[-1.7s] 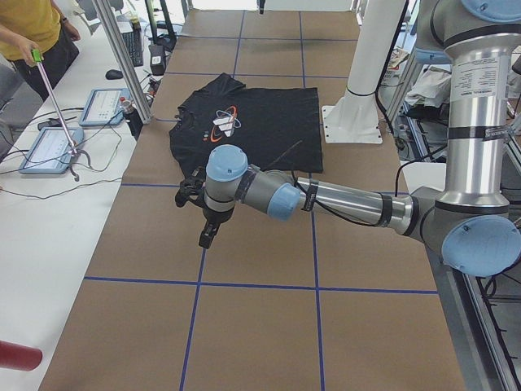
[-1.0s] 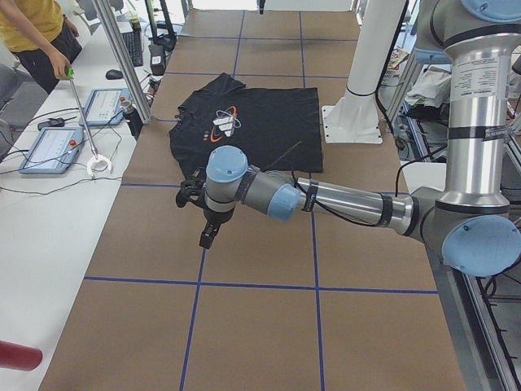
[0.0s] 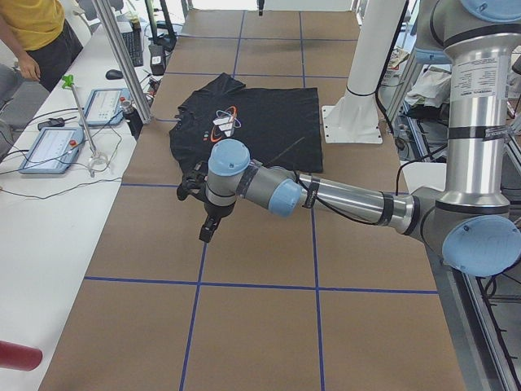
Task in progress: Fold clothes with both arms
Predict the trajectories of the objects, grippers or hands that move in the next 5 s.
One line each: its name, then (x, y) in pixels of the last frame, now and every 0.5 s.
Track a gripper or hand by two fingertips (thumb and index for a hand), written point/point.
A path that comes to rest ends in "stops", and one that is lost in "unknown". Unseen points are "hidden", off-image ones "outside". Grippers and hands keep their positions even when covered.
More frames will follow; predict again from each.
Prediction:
hand on the left: (39, 72)/(37, 80) (47, 68)/(46, 76) (55, 64)/(55, 72) (61, 61)/(62, 69) (61, 62)/(61, 69) (65, 58)/(65, 66) (67, 59)/(67, 66) (69, 59)/(68, 67) (70, 57)/(69, 64) stops
robot's right gripper: (261, 16)/(262, 10) (259, 31)/(260, 24) (242, 49)/(245, 43) (228, 65)/(233, 61) (226, 69)/(231, 64) (227, 70)/(231, 66) (228, 73)/(232, 68) (224, 75)/(227, 70) stops

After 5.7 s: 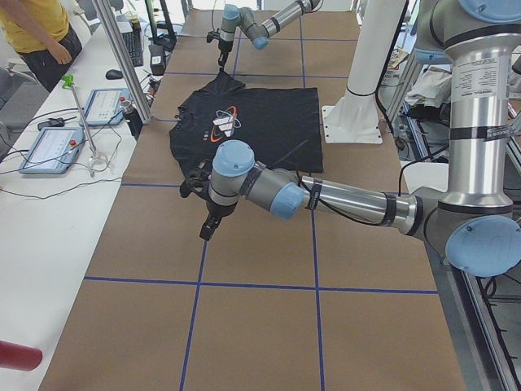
hand on the left: (68, 56)/(68, 64) (70, 56)/(69, 64) outside outside outside (39, 57)/(39, 65) (37, 68)/(38, 74) (35, 79)/(38, 82) (16, 91)/(17, 96) outside outside
hand on the right: outside outside outside (71, 13)/(74, 19) (64, 25)/(68, 30) (57, 39)/(61, 43) (48, 55)/(51, 61) (39, 72)/(41, 78) (19, 78)/(21, 85) (5, 82)/(6, 88) (3, 83)/(4, 89)
robot's left gripper: (208, 235)/(222, 212) (210, 227)/(225, 204) (210, 230)/(225, 206) (207, 226)/(222, 203) (196, 203)/(212, 182) (197, 184)/(205, 162) (189, 184)/(198, 165) (189, 190)/(198, 174) (188, 188)/(196, 175) (189, 187)/(195, 177) (188, 187)/(193, 178)
robot's right gripper: (222, 71)/(222, 71) (218, 74)/(218, 74) (213, 90)/(213, 90) (212, 97)/(212, 97) (209, 101)/(213, 95) (217, 96)/(222, 88) (230, 87)/(234, 80) stops

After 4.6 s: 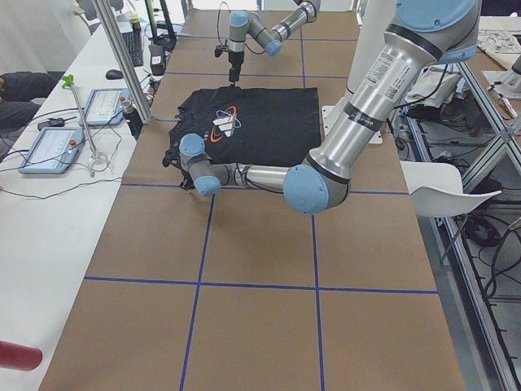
hand on the left: outside (37, 103)/(40, 109) (39, 102)/(43, 108) (43, 101)/(47, 106) (48, 100)/(52, 104) stops
hand on the right: (2, 82)/(3, 89) (4, 83)/(4, 89) (14, 82)/(15, 88) (31, 80)/(33, 86) (48, 79)/(51, 84) (53, 78)/(57, 83) (52, 78)/(55, 84) (47, 80)/(50, 85) stops
robot's left gripper: (188, 187)/(194, 177) (188, 188)/(193, 179) (188, 188)/(192, 180) (188, 188)/(192, 181) (189, 177)/(189, 177) (195, 158)/(195, 158) (196, 139)/(197, 139) (194, 131)/(194, 131) (200, 127)/(200, 127) (198, 128)/(198, 128) (204, 125)/(203, 109)

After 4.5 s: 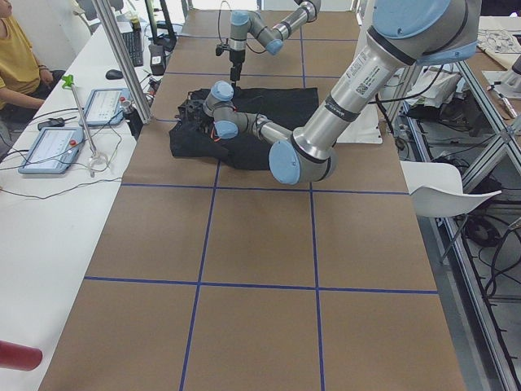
hand on the left: (49, 100)/(54, 103) (49, 100)/(54, 103) (49, 100)/(54, 103) (49, 100)/(54, 103) (49, 100)/(54, 103) (49, 100)/(54, 103) (49, 100)/(54, 103) (49, 100)/(54, 103) (49, 100)/(54, 103) (43, 101)/(47, 106) (35, 102)/(38, 109)
robot's left gripper: (199, 128)/(199, 128) (202, 125)/(201, 111) (220, 128)/(220, 108) (226, 128)/(226, 108) (227, 129)/(227, 108) (231, 127)/(231, 106) (231, 127)/(231, 107) (231, 128)/(231, 108) (232, 131)/(232, 111) (244, 138)/(242, 117) (280, 162)/(273, 143)
robot's right gripper: (234, 87)/(238, 81) (237, 83)/(242, 77) (256, 84)/(265, 79) (284, 87)/(295, 84) (304, 90)/(314, 85) (313, 91)/(322, 86) (314, 90)/(322, 86) (315, 90)/(321, 87) (317, 90)/(319, 89) (319, 88)/(319, 88) (320, 84)/(320, 84)

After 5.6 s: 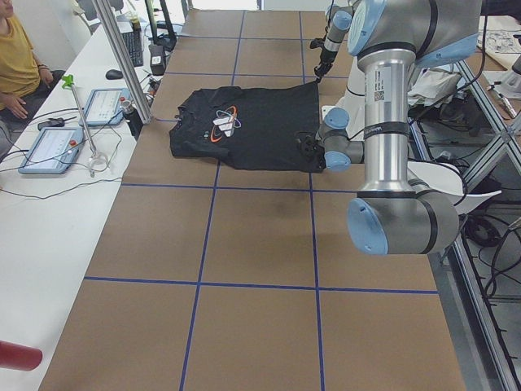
hand on the left: (25, 103)/(27, 113) (15, 103)/(17, 111) (5, 103)/(7, 109) (9, 94)/(10, 100) (12, 85)/(12, 91) (16, 77)/(15, 83) (17, 78)/(18, 83) (17, 79)/(21, 83) (20, 78)/(25, 83) (22, 80)/(27, 84) (23, 81)/(29, 85)
hand on the right: (46, 79)/(49, 86) (44, 78)/(45, 85) (41, 77)/(42, 84) (33, 77)/(32, 84) (25, 77)/(22, 83) (18, 76)/(15, 83) (23, 75)/(23, 80) (27, 73)/(31, 78) (28, 72)/(33, 77) stops
robot's left gripper: (317, 167)/(307, 152) (329, 170)/(320, 159) (329, 171)/(321, 162) (329, 172)/(321, 163) (329, 174)/(322, 165) (327, 173)/(322, 167) (322, 168)/(322, 168) (320, 163)/(320, 163) (322, 143)/(322, 143) (324, 123)/(324, 123) (295, 112)/(295, 112)
robot's right gripper: (318, 82)/(318, 82) (318, 82)/(318, 82) (318, 82)/(318, 82) (317, 82)/(317, 82) (317, 82)/(317, 82) (317, 81)/(317, 81) (317, 81)/(317, 81) (317, 81)/(317, 81) (318, 75)/(318, 75) (320, 67)/(320, 67) (304, 59)/(304, 59)

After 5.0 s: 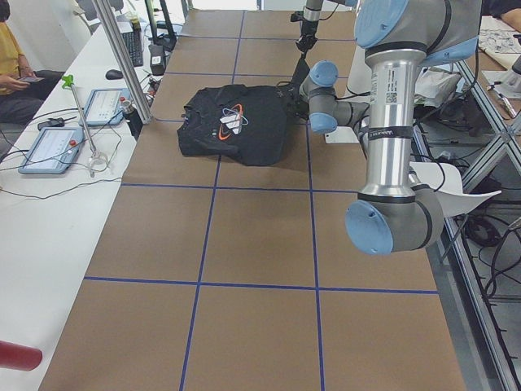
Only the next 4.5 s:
black T-shirt: (242, 122) (236, 122) (229, 123) (224, 123) stops
robot's left gripper: (293, 112)/(293, 112) (252, 119)/(252, 119) (229, 127)/(229, 127) (214, 134)/(214, 134) (196, 144)/(196, 144) (184, 153)/(182, 149) (174, 157)/(169, 146) (177, 151)/(172, 140) (183, 140)/(178, 127) (185, 138)/(180, 125)
robot's right gripper: (303, 59)/(303, 59) (271, 58)/(271, 58) (246, 55)/(246, 55) (232, 55)/(232, 55) (222, 65)/(222, 65) (215, 73)/(215, 73) (204, 72)/(214, 69) (225, 69)/(239, 68) (245, 80)/(259, 79) (253, 85)/(266, 84)

